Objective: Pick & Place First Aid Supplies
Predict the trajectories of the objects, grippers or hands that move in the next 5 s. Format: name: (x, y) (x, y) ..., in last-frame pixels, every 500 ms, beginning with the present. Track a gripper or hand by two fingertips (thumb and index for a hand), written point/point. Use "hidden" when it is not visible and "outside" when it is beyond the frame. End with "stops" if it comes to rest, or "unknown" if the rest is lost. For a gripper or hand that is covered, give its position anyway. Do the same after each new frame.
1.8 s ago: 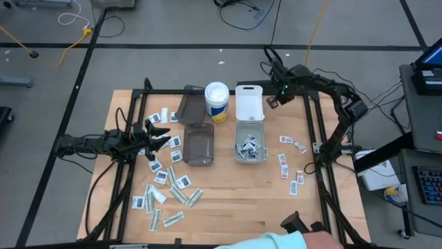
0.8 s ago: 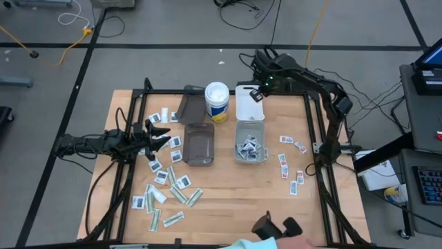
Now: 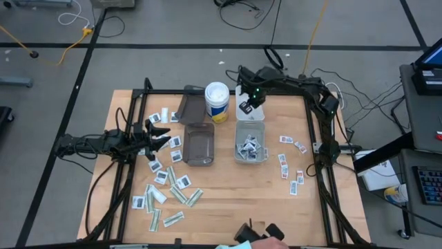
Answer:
robot's right gripper: (254, 105)/(254, 105) (250, 107)/(253, 105) (250, 104)/(257, 99) (263, 107)/(268, 101) (280, 126)/(284, 119) (292, 136)/(295, 129) (289, 138)/(291, 131) (288, 141)/(290, 133) (289, 138)/(289, 135) (290, 134)/(290, 134) (293, 127)/(293, 127)

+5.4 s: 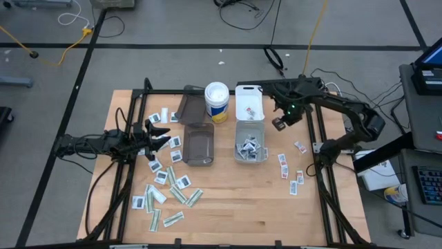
robot's right gripper: (290, 123)/(290, 123) (268, 108)/(268, 108) (258, 102)/(258, 102) (253, 107)/(253, 107) (250, 110)/(253, 108) (251, 107)/(258, 103) (269, 118)/(276, 113) (293, 139)/(299, 135) (298, 146)/(304, 141) (296, 147)/(301, 143) (299, 147)/(299, 146)

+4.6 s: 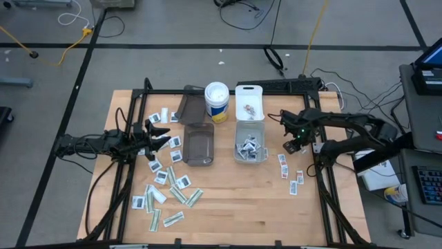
small red and white packet: (300, 147) (299, 146) (294, 137) (287, 126) (271, 117) (256, 108) (249, 106) (249, 108) stops
robot's right gripper: (296, 148)/(301, 144) (299, 146)/(299, 146) (296, 136)/(296, 136) (288, 123)/(288, 123) (269, 105)/(269, 105) (255, 100)/(255, 100) (252, 108)/(252, 108) (248, 108)/(253, 105) (249, 101)/(256, 99) (261, 117)/(268, 115) (275, 142)/(282, 140)

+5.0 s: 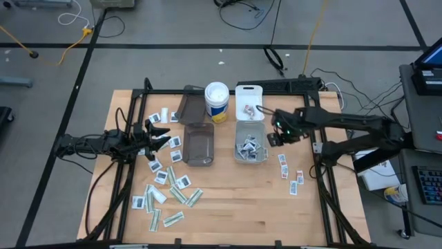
small red and white packet: (282, 160) (282, 160) hidden (284, 162) (283, 157) (280, 144) (278, 134) hidden hidden hidden (246, 105)
human hand: outside outside outside outside outside outside outside outside (270, 248)/(295, 248) (262, 248)/(287, 248) (259, 248)/(284, 248)
robot's right gripper: (275, 142)/(282, 140) (277, 152)/(284, 150) (275, 160)/(282, 158) (278, 159)/(279, 159) (281, 156)/(282, 156) (287, 148)/(287, 148) (274, 129)/(274, 129) (260, 107)/(260, 107) (255, 99)/(255, 99) (248, 101)/(248, 101) (244, 104)/(246, 104)

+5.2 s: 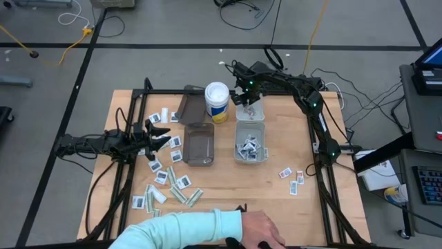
robot's right gripper: (243, 105)/(248, 104) (244, 102)/(251, 100) (246, 101)/(252, 99) (260, 128)/(266, 126) (281, 154)/(285, 149) (289, 168)/(291, 162) (286, 173)/(286, 166) (283, 171)/(284, 167) (284, 168)/(284, 168) (286, 166)/(286, 166) (290, 159)/(290, 159)

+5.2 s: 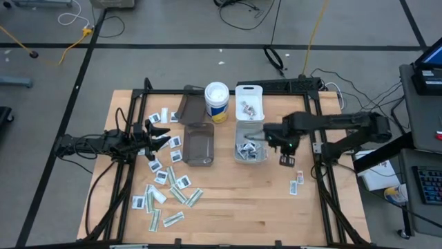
robot's right gripper: (285, 151)/(285, 151) (267, 121)/(267, 121) (256, 103)/(256, 103) (252, 110)/(252, 110) (249, 113)/(252, 110) (251, 111)/(255, 106) (264, 124)/(269, 119) (285, 153)/(291, 148) (296, 169)/(302, 165) (292, 175)/(298, 171) (292, 175)/(296, 173)

